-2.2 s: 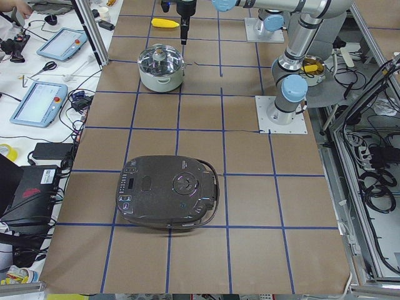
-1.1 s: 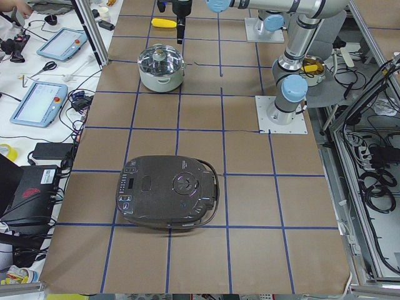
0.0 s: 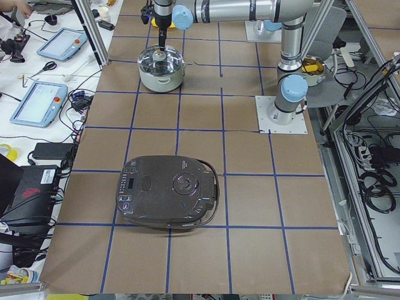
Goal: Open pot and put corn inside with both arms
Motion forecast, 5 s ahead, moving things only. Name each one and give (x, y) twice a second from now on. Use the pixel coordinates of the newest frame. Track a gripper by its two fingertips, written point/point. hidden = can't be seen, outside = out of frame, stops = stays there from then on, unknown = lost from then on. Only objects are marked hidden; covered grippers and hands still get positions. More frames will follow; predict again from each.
glass pot lid: (160, 59) (160, 59) (160, 59) (160, 59) (160, 59) (160, 59) (160, 59) (159, 67) (156, 82) (158, 98) (162, 115)
robot's left gripper: (163, 52)/(164, 40) (161, 56)/(162, 44) (159, 58)/(159, 47) (159, 60)/(159, 50) (159, 61)/(159, 52) (159, 60)/(160, 54) (159, 59)/(159, 53) (158, 53)/(158, 47) (153, 73)/(155, 67) (160, 108)/(161, 100) (162, 124)/(164, 116)

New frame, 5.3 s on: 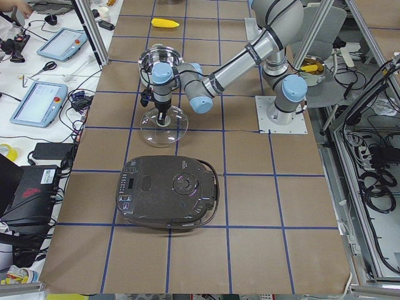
yellow corn cob: (165, 23) (165, 23) (165, 23) (165, 23) (165, 23) (165, 23) (165, 23) (164, 23) (163, 22) (162, 21) (158, 27)
robot's left gripper: (163, 125)/(164, 117) (163, 122)/(165, 115) (168, 123)/(170, 116) (167, 126)/(169, 119) (169, 130)/(170, 122) (169, 129)/(170, 121) (168, 120)/(170, 108) (171, 74)/(173, 62) (180, 45)/(182, 33) (184, 39)/(185, 27) (185, 40)/(186, 28)
robot's right gripper: outside outside outside outside outside outside (166, 18)/(168, 11) (165, 27)/(167, 20) (166, 31)/(167, 25) (164, 29)/(165, 26) (157, 31)/(157, 28)

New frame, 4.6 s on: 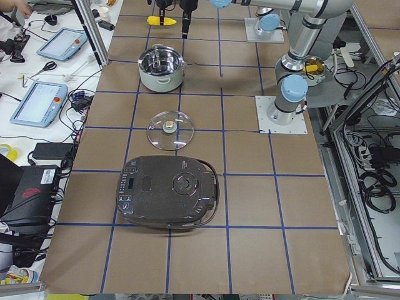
yellow corn cob: (161, 21) (157, 28) (157, 39) (159, 50) (160, 58) (161, 65) (162, 71) stops
robot's right gripper: (163, 29)/(163, 26) (156, 32)/(156, 29) (160, 48)/(160, 45) (160, 59)/(160, 58) (162, 61)/(162, 58) (169, 46)/(169, 40) (173, 15)/(173, 6) outside outside outside outside

